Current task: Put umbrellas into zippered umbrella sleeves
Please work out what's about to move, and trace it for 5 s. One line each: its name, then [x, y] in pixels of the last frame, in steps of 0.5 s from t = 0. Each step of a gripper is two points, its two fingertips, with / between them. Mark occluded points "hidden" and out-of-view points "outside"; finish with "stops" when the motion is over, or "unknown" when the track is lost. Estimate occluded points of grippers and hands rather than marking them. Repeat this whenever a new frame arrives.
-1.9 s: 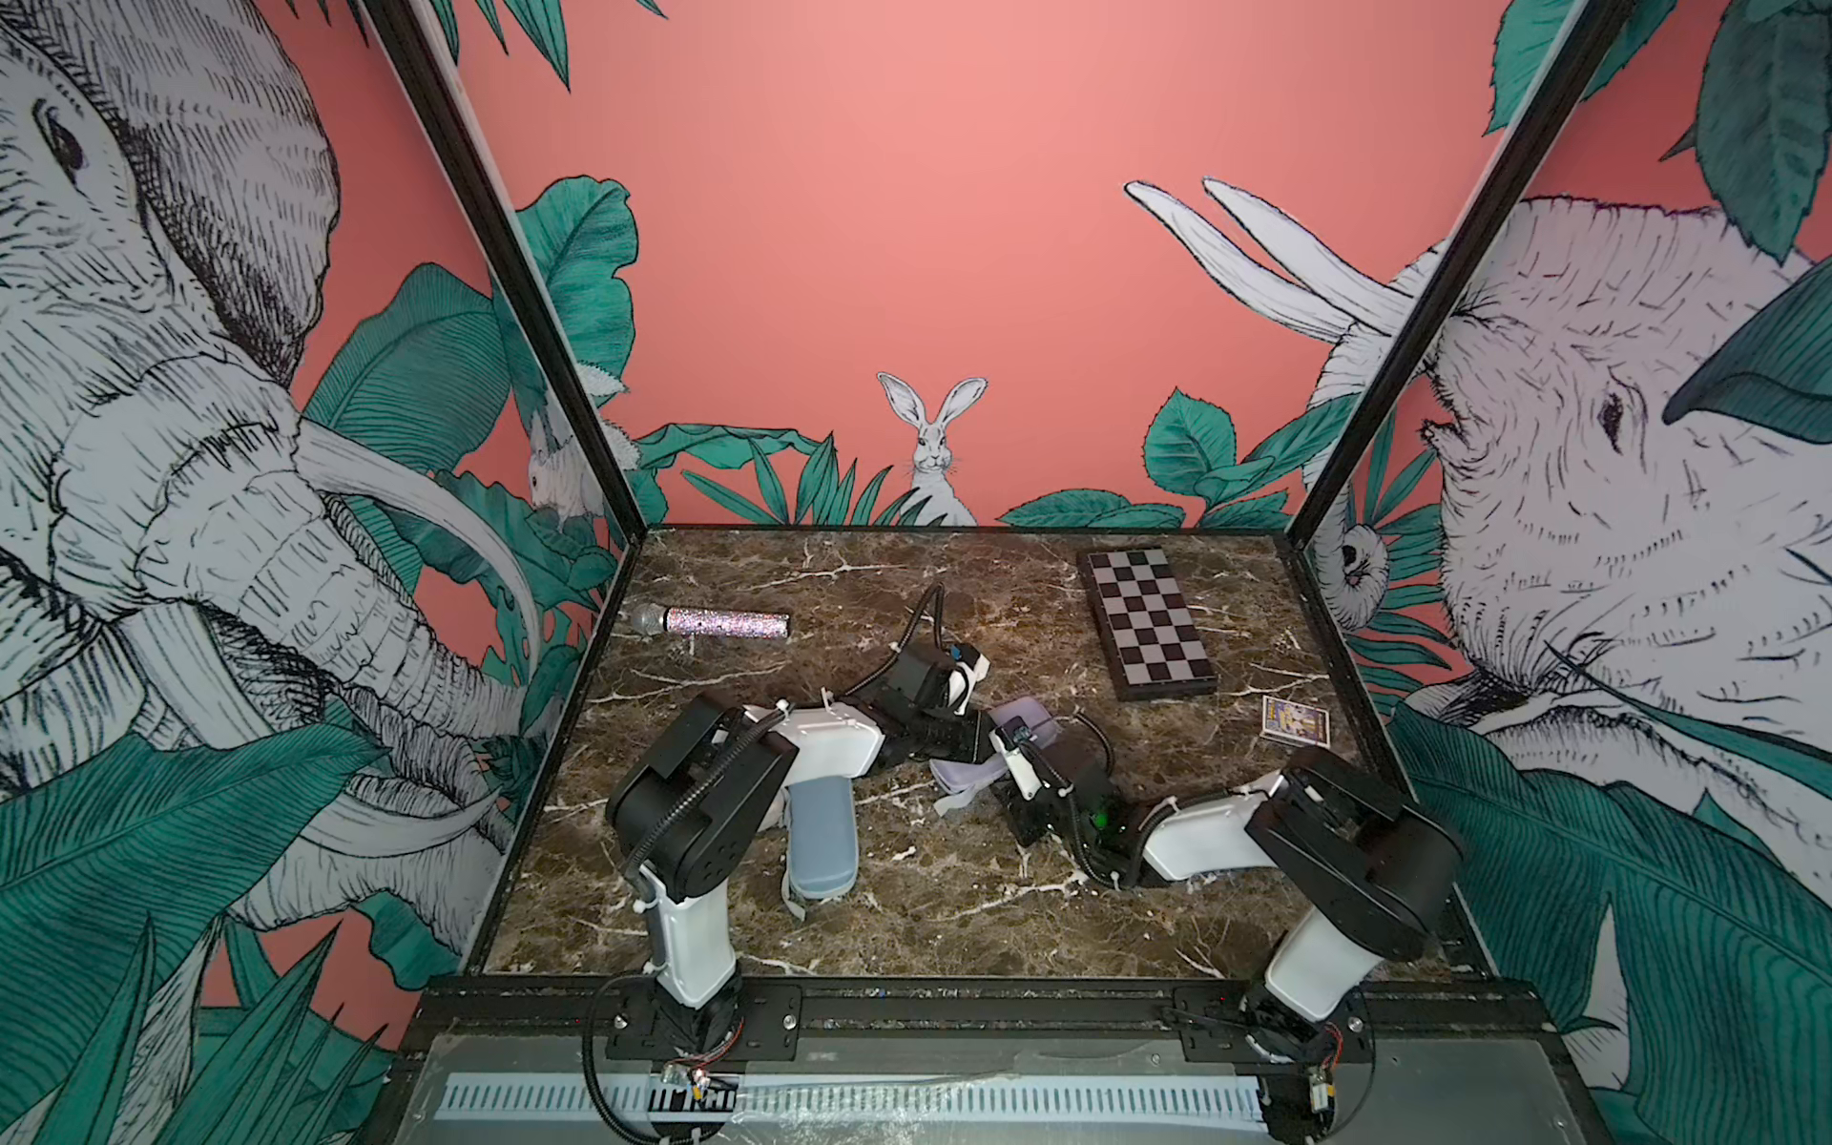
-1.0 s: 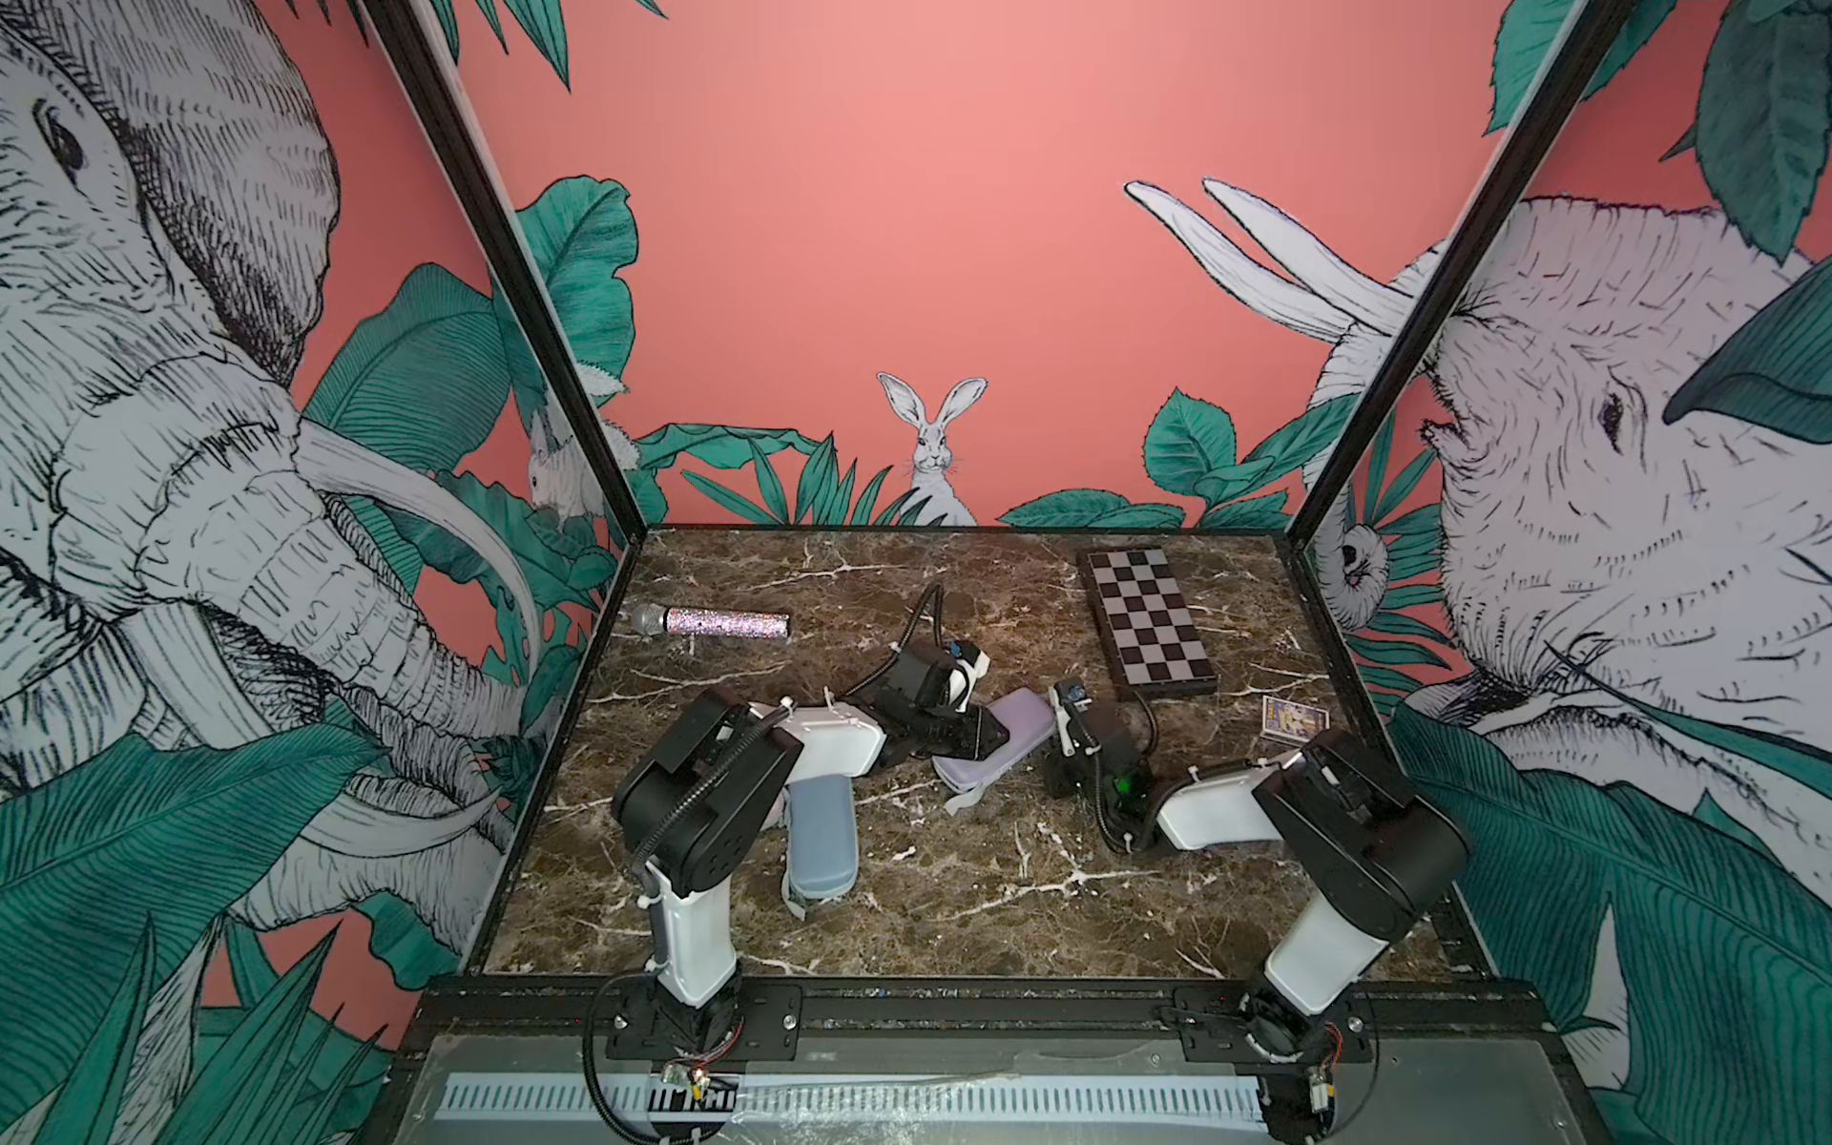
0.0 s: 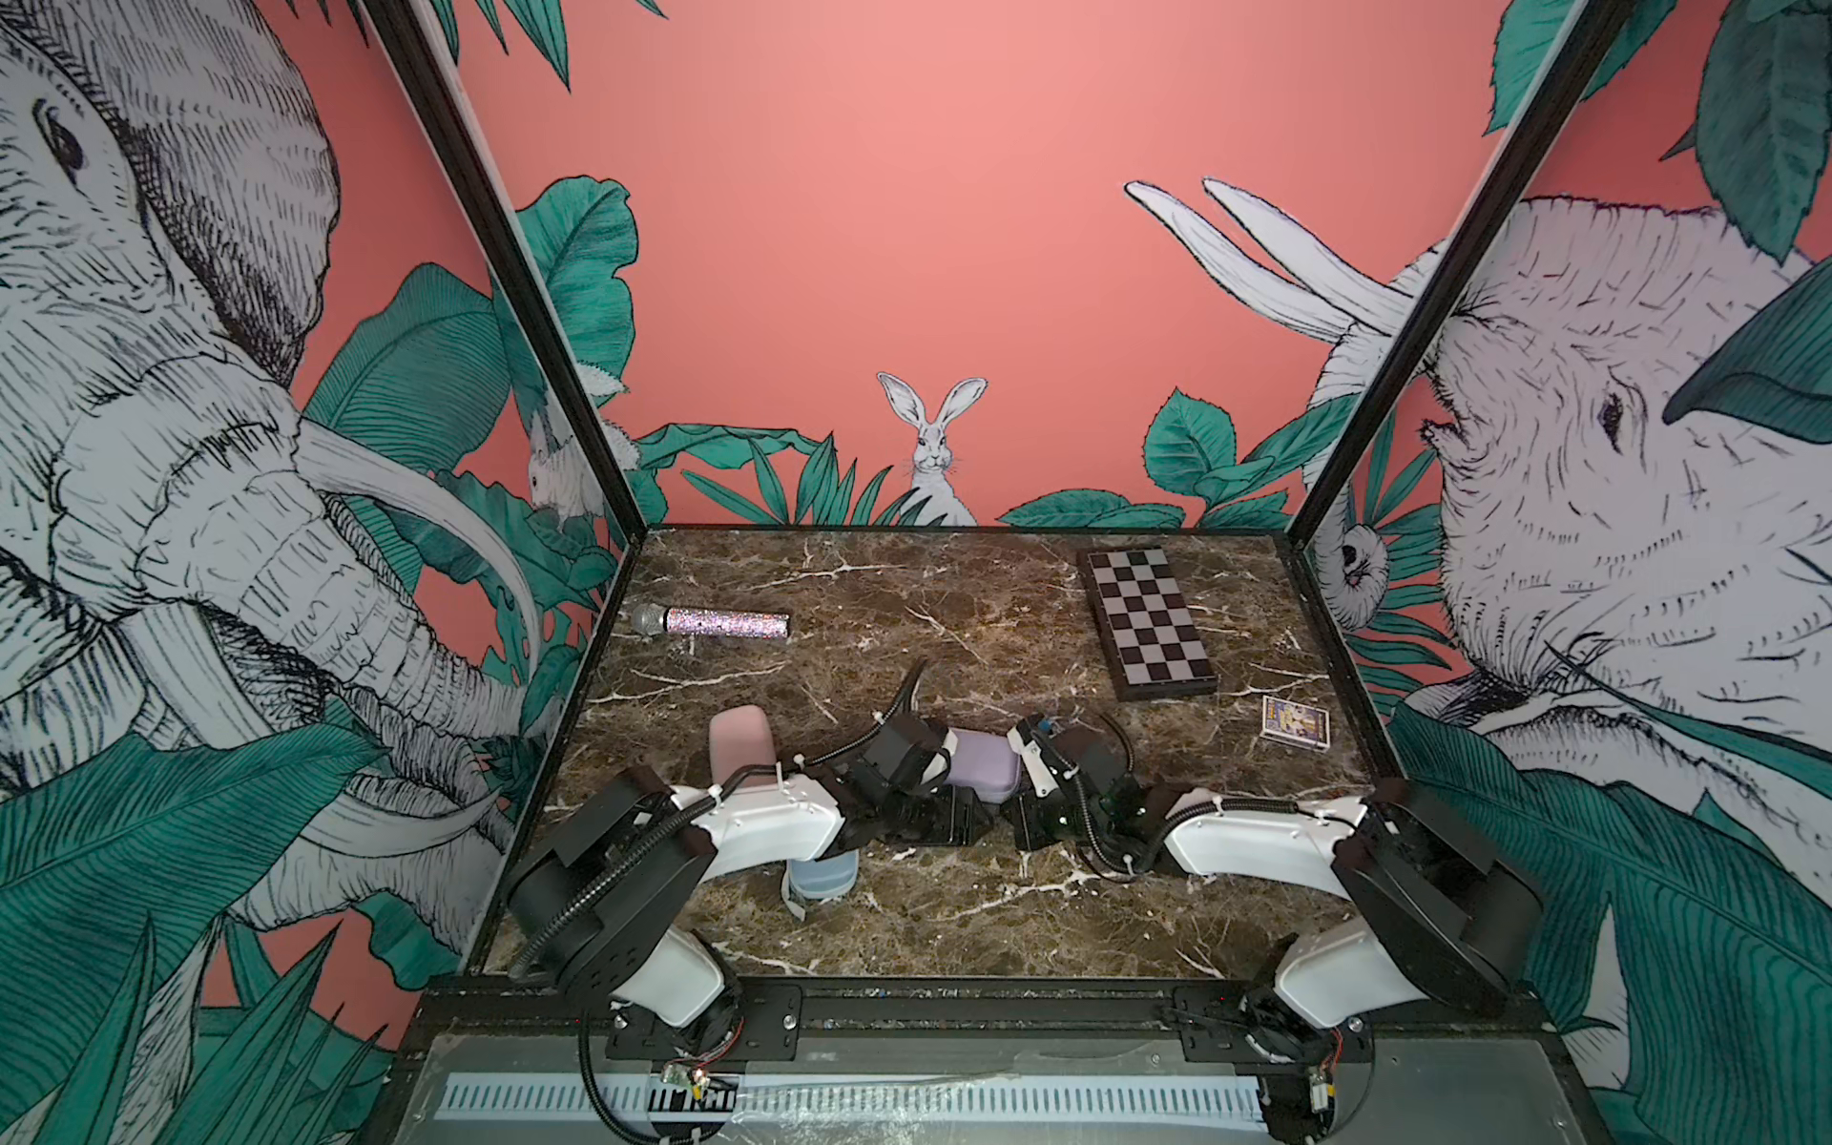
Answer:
purple zippered umbrella sleeve: [982, 764] [982, 760] [982, 755] [987, 750] [996, 745] [993, 747] [988, 747] [990, 747] [1002, 742] [1019, 750] [1051, 750]
robot's left gripper: [954, 825]/[992, 823] [941, 770]/[984, 761] [955, 762]/[979, 752] [956, 750]/[969, 744] [978, 726]/[989, 723] [916, 754]/[953, 743] [928, 776]/[960, 758] [935, 773]/[962, 749] [925, 783]/[954, 750] [955, 755]/[983, 734] [999, 759]/[1008, 753]
robot's right gripper: [1001, 810]/[1001, 810] [983, 828]/[983, 828] [976, 832]/[976, 832] [1019, 822]/[1019, 822] [1037, 788]/[1037, 788] [970, 822]/[970, 822] [950, 824]/[951, 824] [943, 811]/[943, 811] [949, 787]/[949, 787] [968, 809]/[968, 809] [1008, 823]/[1008, 823]

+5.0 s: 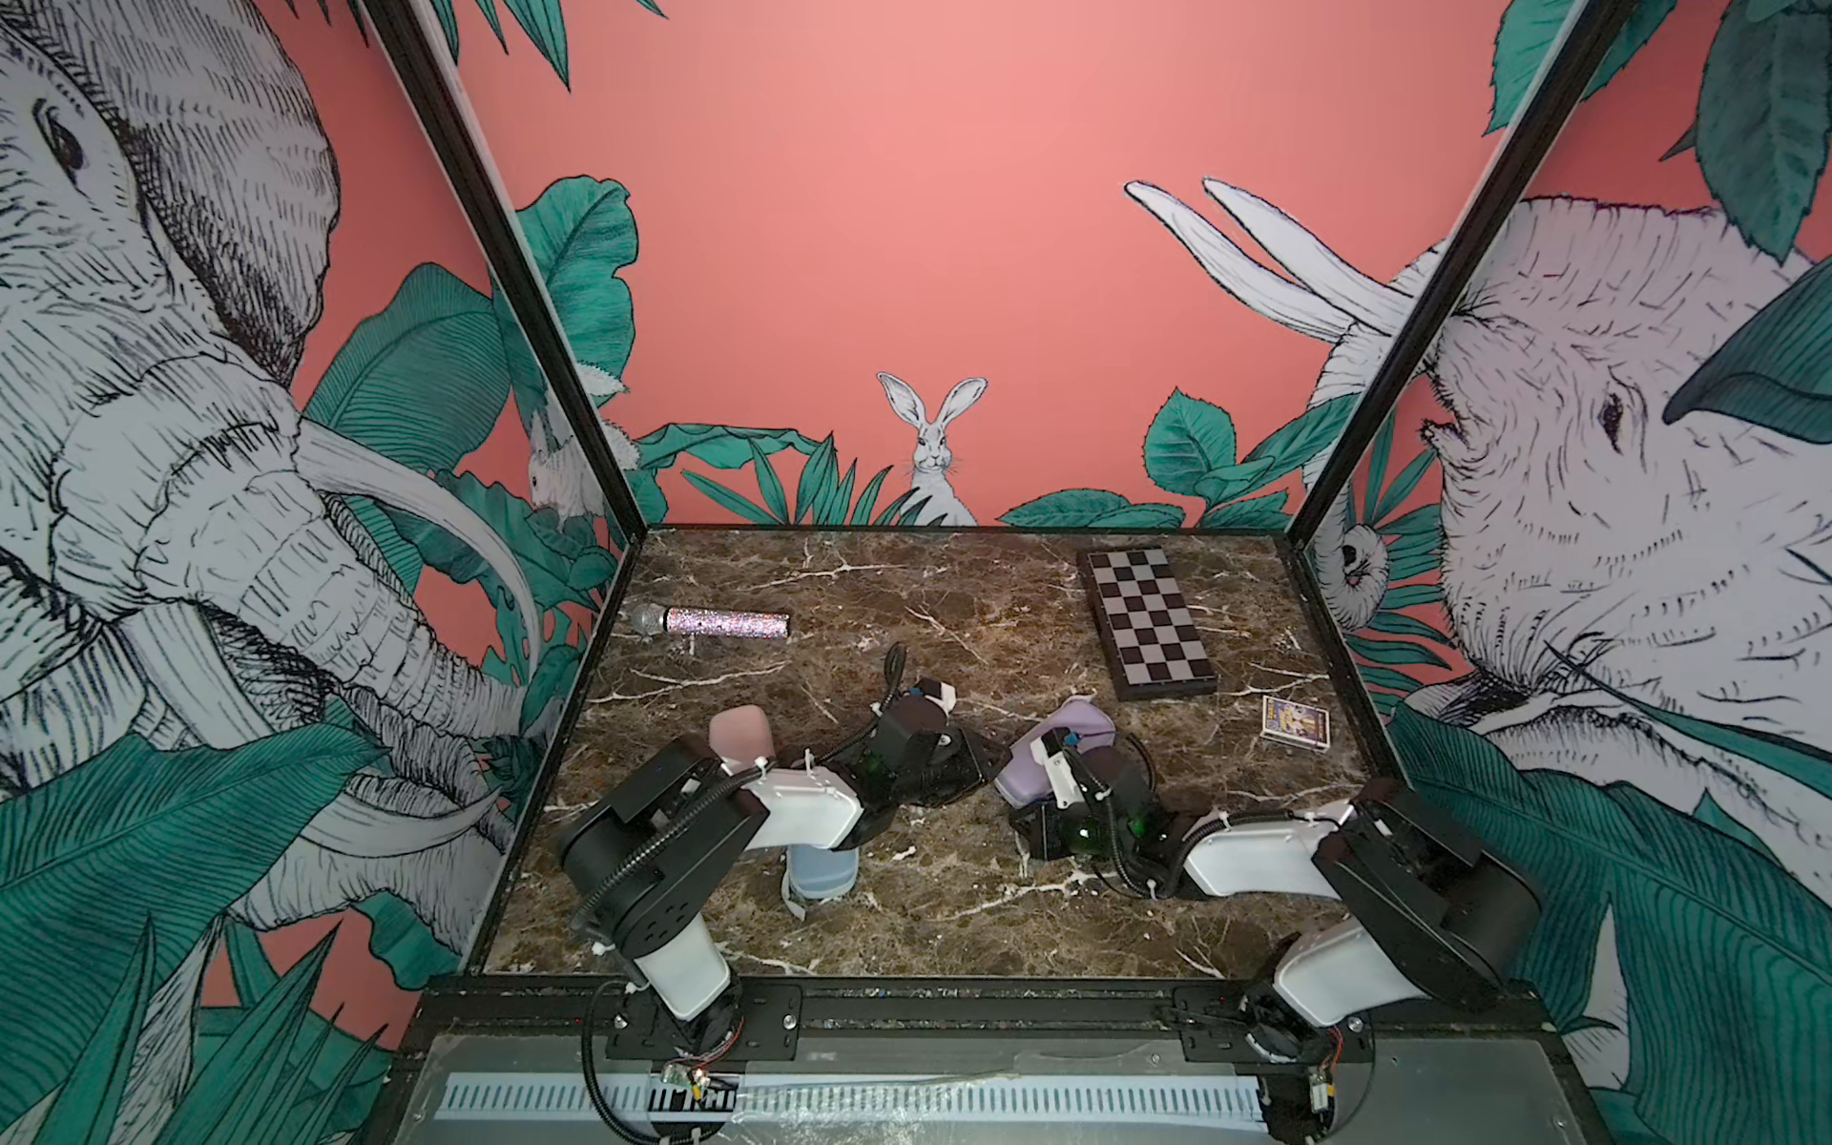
purple zippered umbrella sleeve: [1053, 750] [1053, 750] [1025, 744] [1007, 750] [989, 756] [977, 769] [979, 764] [996, 756] [1000, 771] [978, 761] [976, 761]
robot's left gripper: [1002, 759]/[1010, 753] [1036, 764]/[1038, 762] [1037, 774]/[1037, 774] [1044, 769]/[1044, 769] [1004, 753]/[1028, 747] [953, 756]/[975, 747] [993, 765]/[994, 765] [1011, 758]/[1011, 758] [985, 748]/[1001, 743] [928, 763]/[961, 755] [958, 753]/[973, 748]
robot's right gripper: [1008, 822]/[1008, 822] [1008, 819]/[1008, 819] [1064, 803]/[1064, 803] [1079, 771]/[1079, 771] [1055, 790]/[1055, 790] [998, 842]/[998, 841] [1004, 835]/[1004, 835] [1044, 802]/[1044, 802] [1007, 830]/[1007, 830] [995, 773]/[1015, 773] [972, 787]/[991, 792]

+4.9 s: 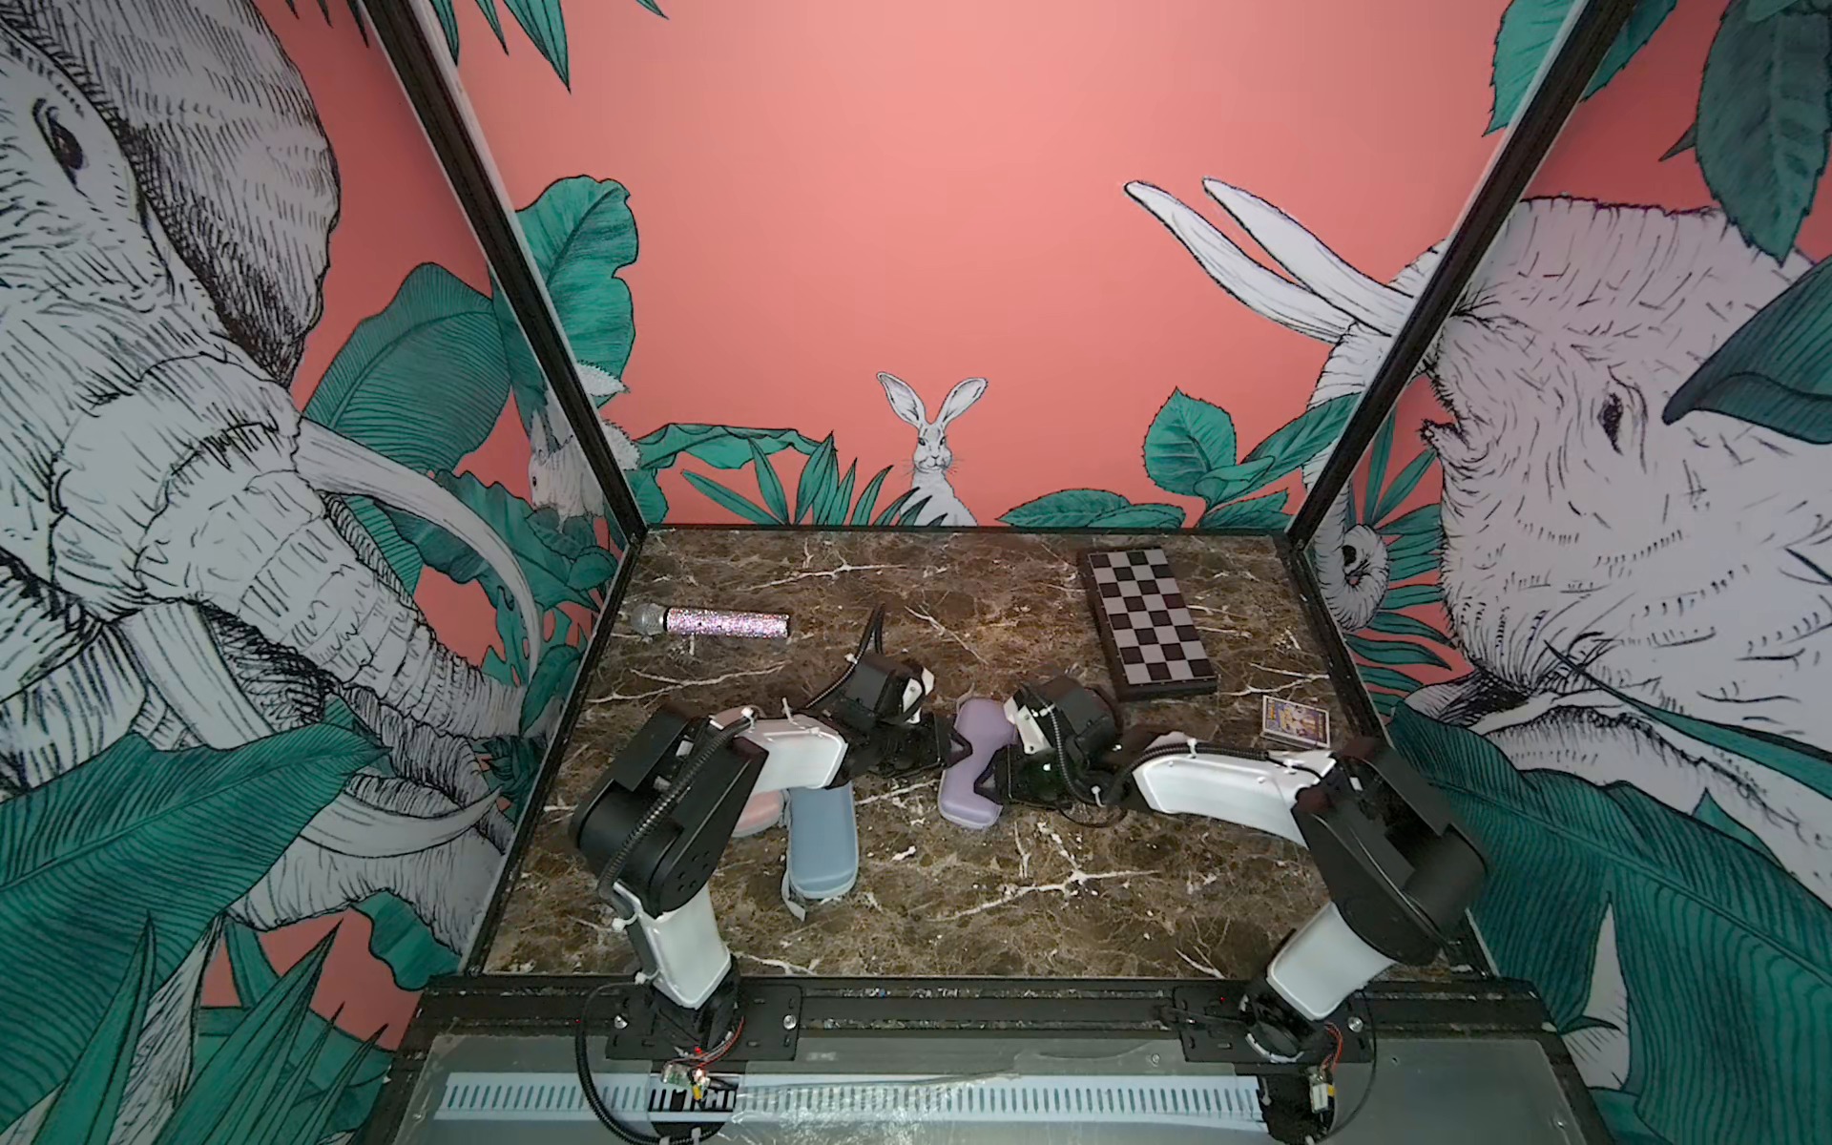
purple zippered umbrella sleeve: [976, 761] [978, 761] [980, 760] [989, 752] [993, 741] [995, 735] [990, 744] [1003, 751] [1014, 745] stops
robot's left gripper: [955, 757]/[971, 752] [933, 754]/[961, 744] [954, 778]/[982, 771] [962, 772]/[984, 766] [965, 765]/[983, 761] [952, 766]/[991, 754] [947, 778]/[977, 750] [965, 773]/[982, 731] [996, 760]/[1000, 717] [991, 744]/[995, 717] [987, 744]/[990, 729]
robot's right gripper: [974, 788]/[993, 793] [994, 791]/[1024, 788] [977, 837]/[1007, 824] [980, 824]/[1000, 817] [1003, 813]/[1004, 813] [991, 810]/[991, 810] [958, 795]/[958, 796] [953, 772]/[953, 772] [959, 754]/[960, 755] [971, 781]/[971, 781] [993, 792]/[993, 792]

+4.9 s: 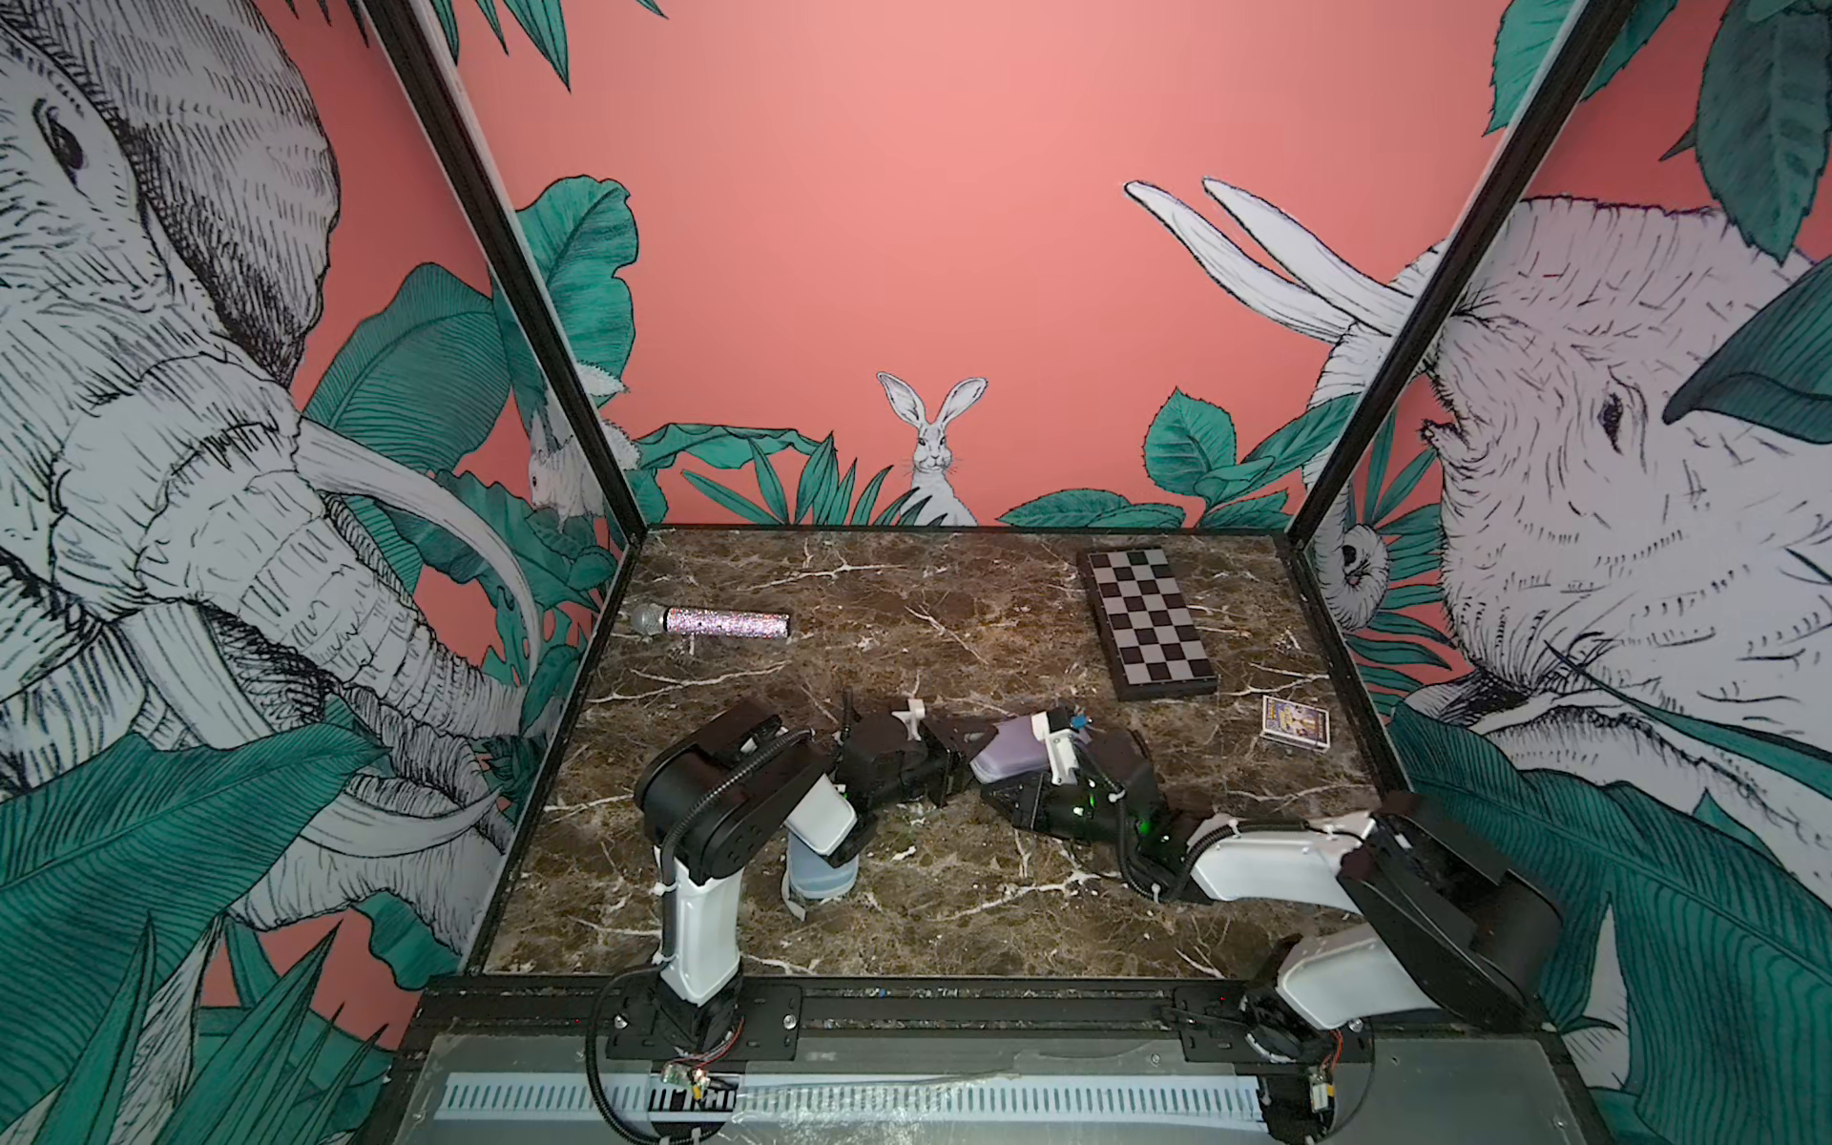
purple zippered umbrella sleeve: [1022, 744] [1024, 749] [1021, 744] [1015, 747] [1002, 753] [1008, 758] [1017, 753] [992, 757] [979, 733] stops
robot's left gripper: [989, 744]/[992, 729] [985, 744]/[988, 731] [984, 741]/[990, 730] [931, 722]/[952, 694] [992, 724]/[1001, 720] [1007, 758]/[1007, 758] [1019, 754]/[1019, 754] [959, 733]/[993, 724] [953, 775]/[985, 741] [981, 759]/[988, 745] [988, 760]/[993, 750]
robot's right gripper: [984, 792]/[984, 793] [1044, 779]/[1044, 779] [1083, 763]/[1083, 763] [1072, 793]/[1072, 793] [1012, 811]/[1012, 811] [1024, 813]/[1024, 813] [1061, 787]/[1061, 787] [1012, 816]/[1012, 816] [989, 788]/[989, 788] [977, 803]/[977, 803] [1016, 802]/[1016, 802]

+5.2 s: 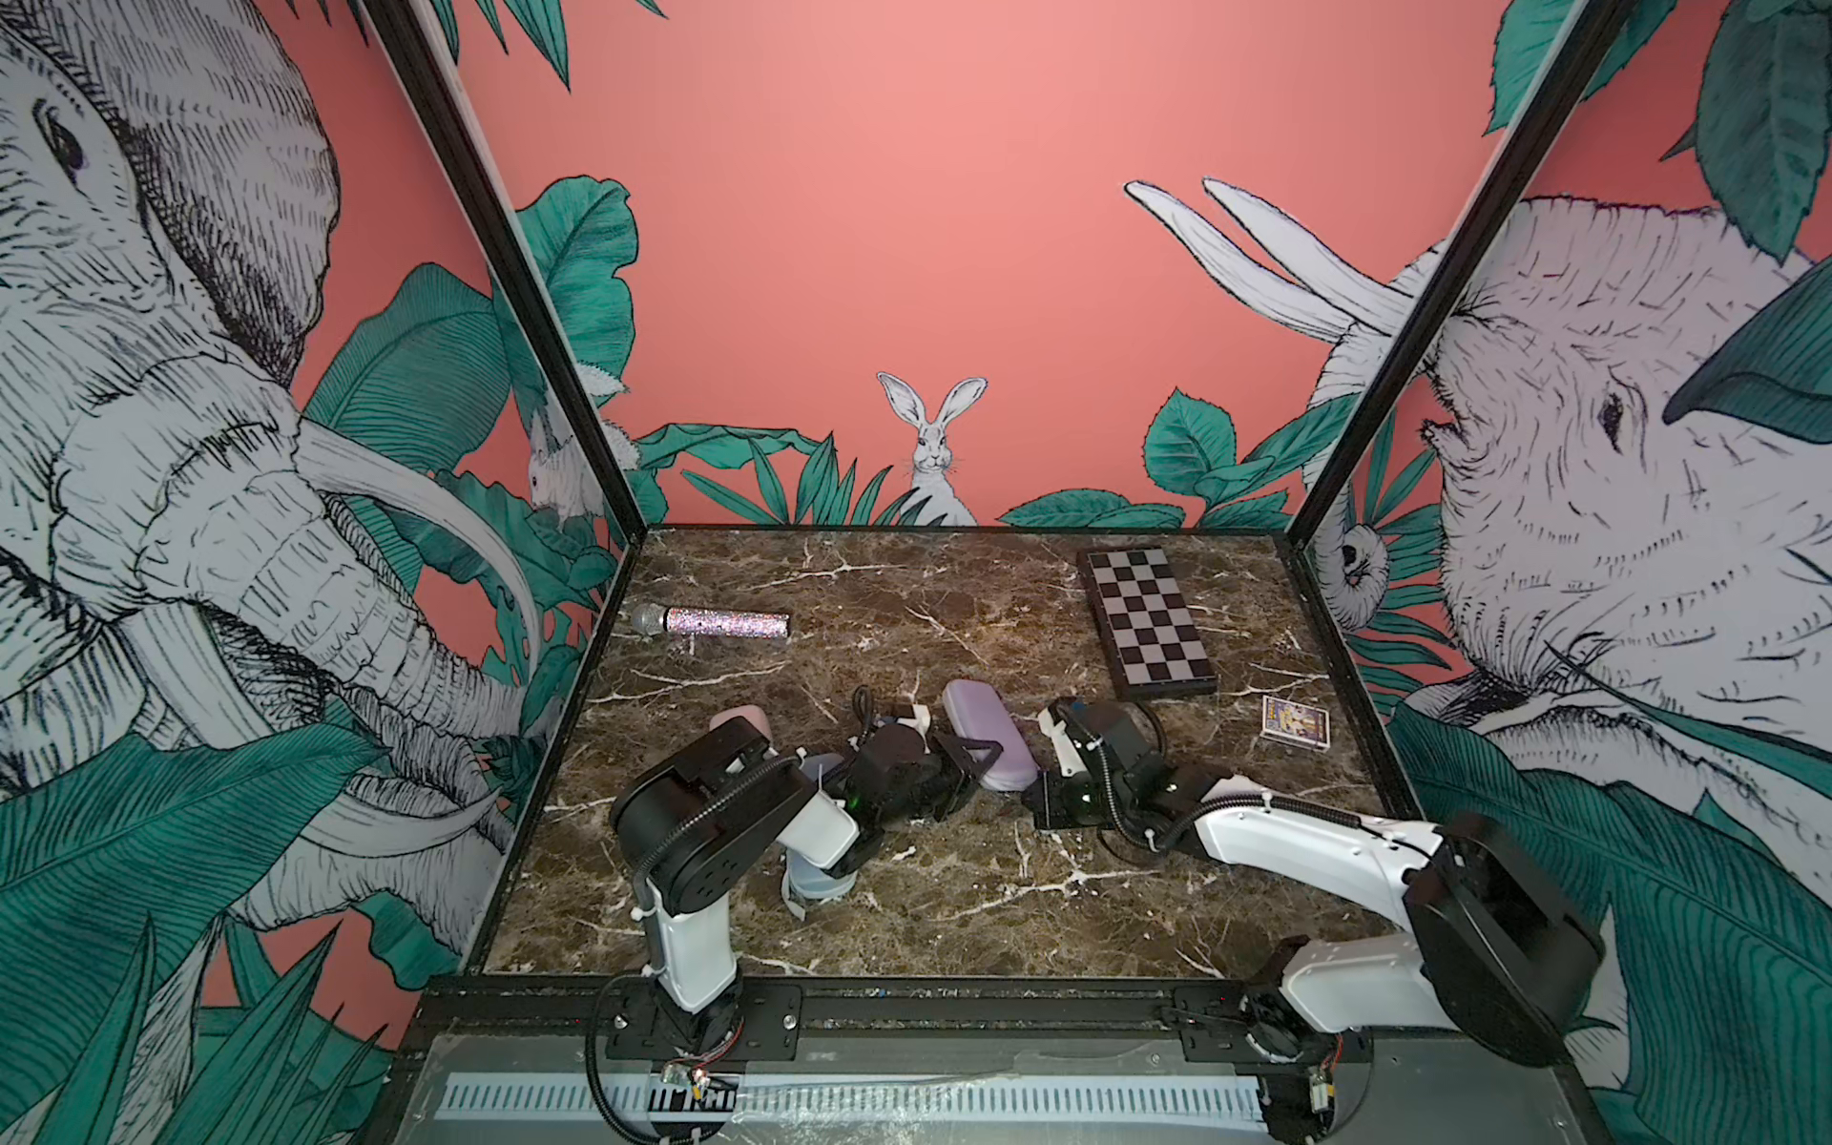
purple zippered umbrella sleeve: [988, 733] [995, 734] [987, 756] [981, 773] [979, 776] [976, 779] [973, 787] [976, 784] [978, 764] [984, 762] [999, 776]
robot's left gripper: [989, 757]/[995, 748] [993, 767]/[1000, 759] [984, 784]/[992, 777] [952, 813]/[979, 797] [928, 790]/[960, 783] [951, 794]/[966, 790] [946, 808]/[957, 801] [951, 809]/[962, 801] [961, 793]/[968, 789] [965, 786]/[970, 782] [983, 803]/[986, 801]
robot's right gripper: [1026, 796]/[1026, 796] [1053, 782]/[1069, 783] [1036, 790]/[1053, 791] [1044, 813]/[1061, 813] [1009, 855]/[1032, 849] [994, 847]/[1016, 838] [999, 826]/[1035, 815] [1006, 848]/[1031, 842] [1002, 824]/[1021, 821] [1022, 798]/[1044, 802] [1028, 800]/[1043, 805]

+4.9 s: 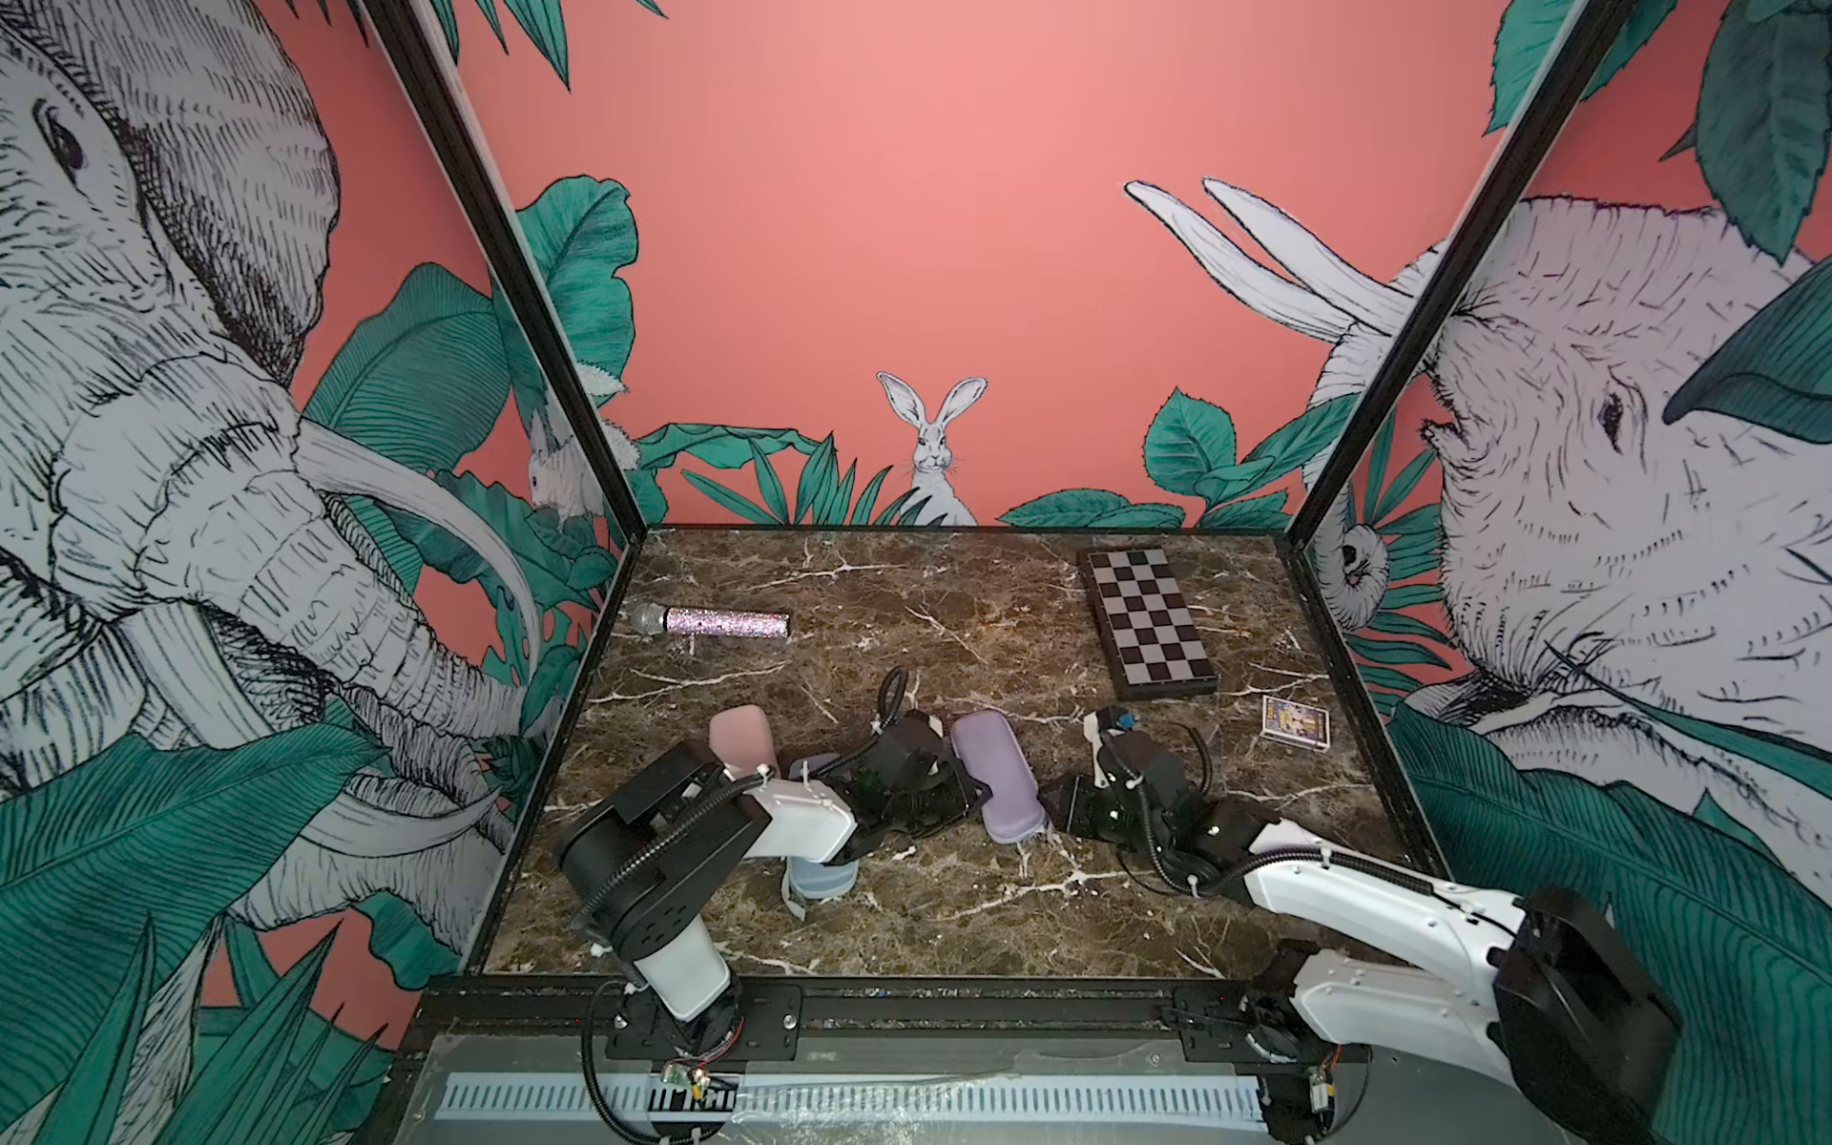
robot's left gripper: [982, 802]/[986, 800] [985, 802]/[988, 800] [986, 802]/[989, 800] [980, 786]/[983, 784] [983, 780]/[985, 778] [973, 777]/[979, 774] [959, 812]/[976, 805] [1002, 781]/[1010, 778] [1010, 791]/[1013, 790] [1010, 792]/[1010, 792] [1024, 798]/[1024, 798]
robot's right gripper: [1039, 792]/[1057, 797] [1028, 810]/[1043, 818] [1027, 825]/[1041, 834] [1010, 806]/[1023, 814] [1012, 802]/[1017, 805] [1008, 785]/[1020, 794] [1054, 821]/[1069, 825] [1030, 871]/[1045, 866] [1018, 850]/[1034, 842] [1031, 825]/[1031, 825] [1068, 784]/[1068, 784]

